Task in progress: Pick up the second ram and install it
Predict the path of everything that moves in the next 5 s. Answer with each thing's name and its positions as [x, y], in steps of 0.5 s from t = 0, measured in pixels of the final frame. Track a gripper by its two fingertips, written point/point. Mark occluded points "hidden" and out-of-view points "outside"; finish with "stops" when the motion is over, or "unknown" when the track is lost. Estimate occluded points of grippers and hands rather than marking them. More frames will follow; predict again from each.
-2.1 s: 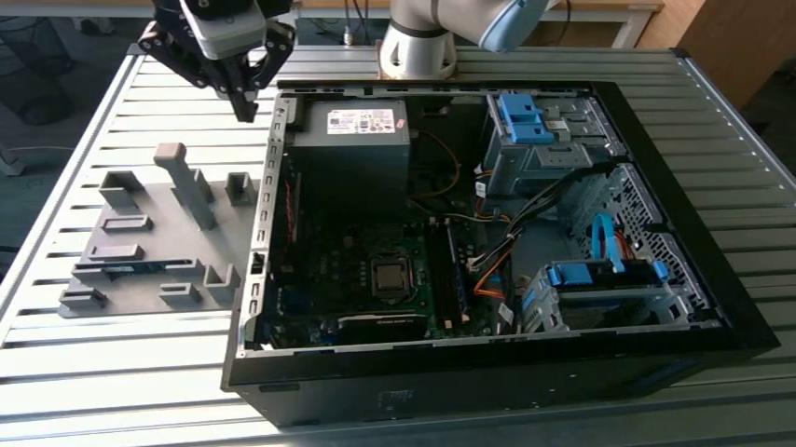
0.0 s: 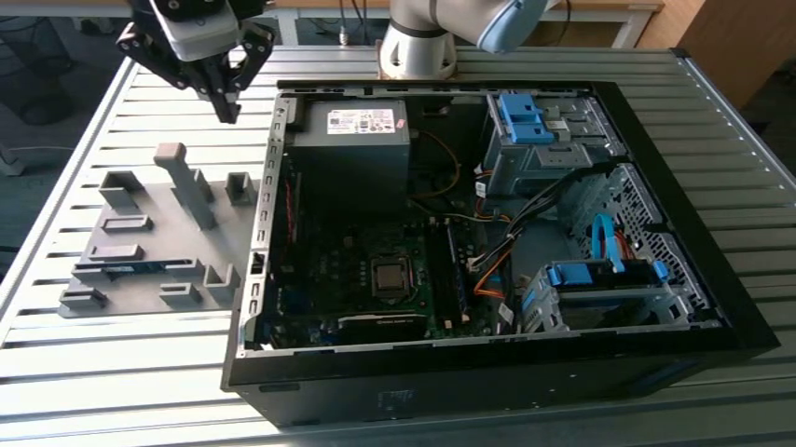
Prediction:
gripper: [234, 121]/[233, 121] [229, 121]/[229, 121] [221, 122]/[220, 122] [215, 122]/[215, 122] [215, 122]/[214, 122] [214, 122]/[214, 122] [213, 123]/[213, 123] [212, 123]/[211, 123] [212, 123]/[211, 123] stops

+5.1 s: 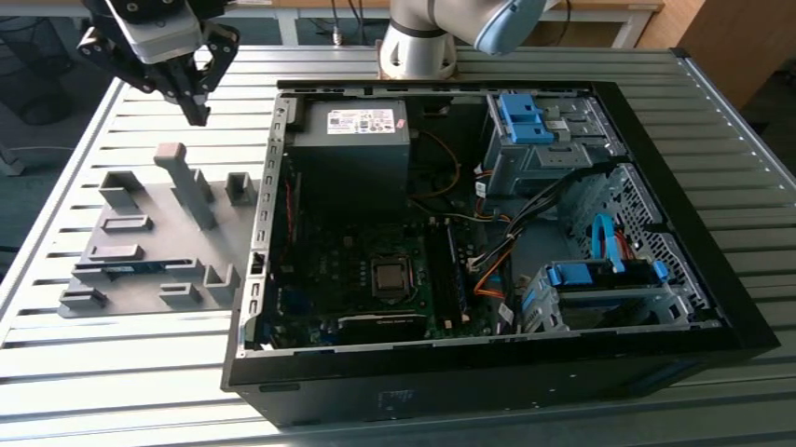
gripper: [204, 123]/[203, 123] [200, 125]/[199, 125] [195, 131]/[195, 131] [181, 136]/[181, 136] [172, 140]/[172, 140] [171, 140]/[171, 140] [170, 140]/[169, 140] [160, 141]/[160, 141] [146, 142]/[145, 142] [137, 145]/[137, 145] [133, 146]/[133, 146]

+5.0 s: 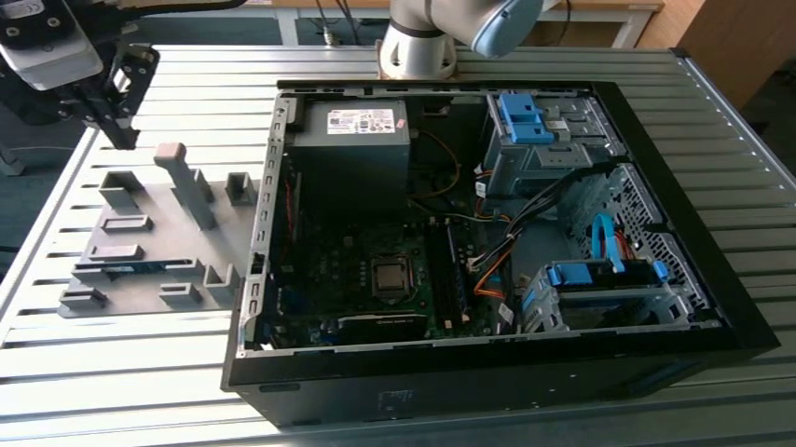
gripper: [133, 146]/[133, 146] [127, 149]/[126, 149] [118, 152]/[117, 152] [107, 158]/[106, 158] [97, 163]/[96, 163] [87, 165]/[86, 165] [77, 166]/[76, 166] stops

